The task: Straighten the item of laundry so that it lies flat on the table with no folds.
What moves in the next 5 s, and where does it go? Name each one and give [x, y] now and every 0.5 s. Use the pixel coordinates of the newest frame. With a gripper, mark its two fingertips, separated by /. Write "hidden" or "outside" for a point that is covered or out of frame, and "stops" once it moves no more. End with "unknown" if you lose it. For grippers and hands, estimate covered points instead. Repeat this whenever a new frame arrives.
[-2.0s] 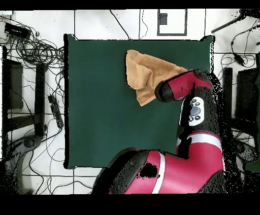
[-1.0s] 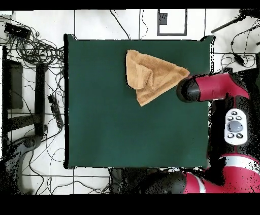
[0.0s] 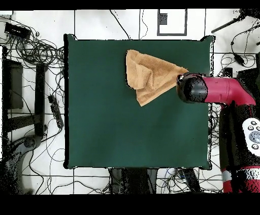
gripper: [190, 76]/[190, 76] [175, 78]/[175, 78] [166, 84]/[166, 84] [159, 87]/[159, 87] [149, 88]/[149, 88] [143, 88]/[143, 88] [140, 90]/[140, 90] [133, 89]/[133, 89] [130, 88]/[130, 88] [125, 83]/[125, 83] [117, 81]/[117, 81]

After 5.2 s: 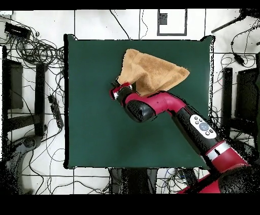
gripper: [113, 82]/[113, 82] [103, 81]/[103, 81] [105, 76]/[105, 76] [116, 82]/[116, 82] [134, 99]/[134, 99] [146, 99]/[146, 99] [152, 96]/[152, 96] [149, 98]/[149, 98] [144, 102]/[144, 102] stops

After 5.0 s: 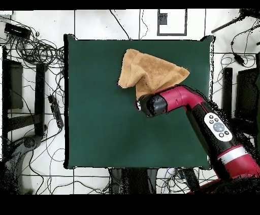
tan towel: [149, 75] [149, 75] [149, 75] [149, 75] [148, 79] [150, 85] [151, 89] stops
gripper: [143, 101]/[143, 101] [143, 101]/[143, 101] [143, 101]/[143, 101] [144, 103]/[144, 103] [148, 109]/[148, 109] [161, 119]/[161, 119] [179, 137]/[179, 137] [191, 152]/[191, 152] [188, 152]/[188, 152] [184, 134]/[184, 134] [176, 122]/[176, 122]

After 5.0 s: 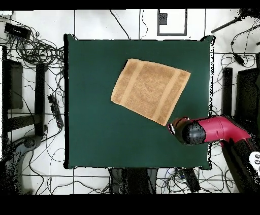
tan towel: [151, 89] [151, 89] [151, 89] [151, 89] [150, 89] [150, 89] [150, 91] [150, 92] [151, 94] stops
gripper: [176, 122]/[176, 122] [166, 112]/[166, 112] [161, 111]/[161, 111] [153, 114]/[153, 114] [152, 115]/[152, 115] [152, 115]/[152, 115] [155, 120]/[155, 120] [156, 125]/[156, 125] [157, 126]/[157, 126] [160, 133]/[160, 133] [173, 135]/[173, 135]

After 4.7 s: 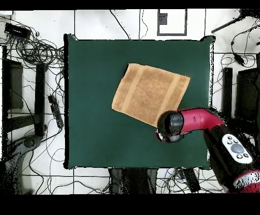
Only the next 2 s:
gripper: [165, 136]/[165, 136] [175, 132]/[175, 132] [174, 121]/[174, 121] [171, 118]/[171, 118] [167, 119]/[167, 119]

